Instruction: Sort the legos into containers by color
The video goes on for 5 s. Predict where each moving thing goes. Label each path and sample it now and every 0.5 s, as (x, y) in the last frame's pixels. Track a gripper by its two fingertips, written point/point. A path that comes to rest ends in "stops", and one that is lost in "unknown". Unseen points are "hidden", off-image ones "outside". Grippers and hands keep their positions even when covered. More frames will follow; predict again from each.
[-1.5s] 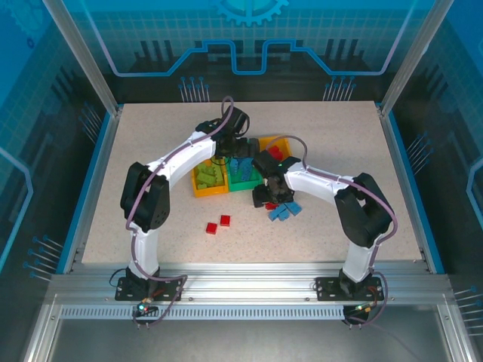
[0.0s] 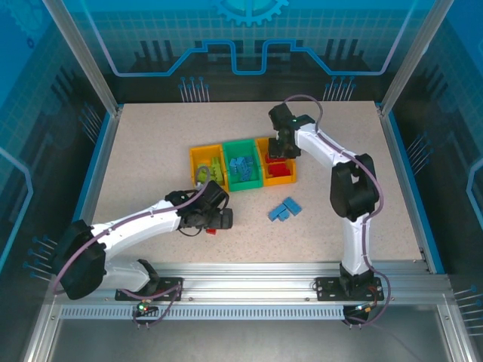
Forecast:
red square lego brick: (211, 228) hidden hidden hidden hidden hidden (275, 150) stops
blue rectangular lego brick: (292, 206) (292, 206) (292, 206) (292, 206) (292, 206) (292, 206) (293, 207) hidden hidden hidden (241, 164)
robot's left gripper: (198, 219)/(225, 220) (197, 229)/(221, 230) (206, 228)/(216, 229) (214, 211)/(222, 212) (259, 146)/(267, 147) (269, 148)/(280, 149) (249, 158)/(274, 160) (208, 205)/(234, 206) (209, 209)/(235, 209) (212, 219)/(235, 220) (214, 220)/(227, 221)
robot's right gripper: (275, 156)/(284, 155) (267, 154)/(285, 154) (268, 159)/(289, 159) (278, 185)/(300, 184) (287, 206)/(309, 206) (289, 210)/(307, 210) (286, 209)/(304, 209) (290, 210)/(302, 208) (290, 204)/(297, 204) (266, 159)/(273, 159) (242, 157)/(250, 157)

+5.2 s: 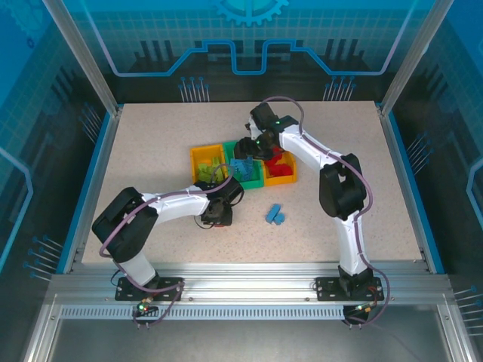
red square lego brick: (220, 222) (240, 198) (260, 175) (276, 156) (276, 155) (276, 155) (276, 155) hidden hidden hidden hidden
long blue lego brick: (273, 213) (273, 213) (273, 213) (273, 213) (272, 214) (268, 214) (267, 206) (280, 167) (280, 162) stops
robot's left gripper: (214, 220)/(225, 221) (243, 186)/(253, 186) (271, 150)/(283, 150) (256, 154)/(280, 153) (221, 172)/(247, 171) (200, 187)/(226, 185) (189, 195)/(214, 192) (186, 206)/(212, 202) (191, 211)/(216, 207) stops
robot's right gripper: (237, 157)/(253, 159) (267, 156)/(288, 158) (292, 195)/(312, 198) (271, 205)/(291, 207) (261, 208)/(279, 209) (255, 211)/(269, 212) (259, 213)/(265, 212) (277, 162)/(282, 163) (274, 150)/(282, 151) (271, 170)/(295, 170) (279, 187)/(302, 186)

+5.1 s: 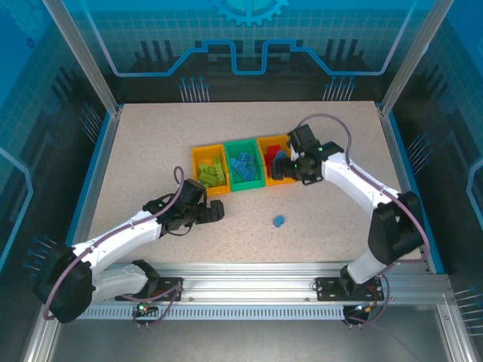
long blue lego brick: (279, 158) (278, 159) (278, 159) (280, 158) (280, 158) (279, 159) (278, 160) (263, 158) (249, 156) (251, 169) (251, 171)
robot's right gripper: (277, 174)/(299, 175) (264, 158)/(282, 162) (271, 160)/(288, 164) (273, 155)/(286, 159) (272, 159)/(286, 161) (273, 160)/(286, 162) (274, 164)/(282, 165) (272, 162)/(280, 163) (247, 152)/(256, 152) (238, 158)/(251, 157) (252, 180)/(276, 175)

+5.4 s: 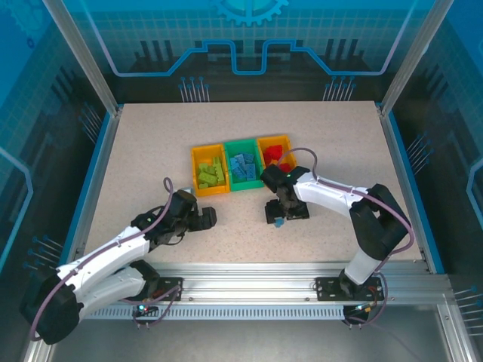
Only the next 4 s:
small rounded blue lego: (278, 221) (277, 220) (277, 220) hidden hidden hidden (240, 159) stops
robot's left gripper: (185, 219)/(211, 215) (185, 220)/(210, 216) (184, 220)/(209, 216) (183, 221)/(208, 217) (181, 222)/(206, 218) (170, 218)/(197, 212) (152, 204)/(181, 198) (136, 188)/(163, 181) (154, 174)/(180, 173)
robot's right gripper: (274, 220)/(297, 218) (267, 223)/(285, 221) (270, 221)/(277, 220) (245, 166)/(252, 166) (236, 157)/(256, 156) (297, 172)/(326, 168) (330, 174)/(357, 177) (323, 166)/(349, 167) (316, 168)/(342, 167)

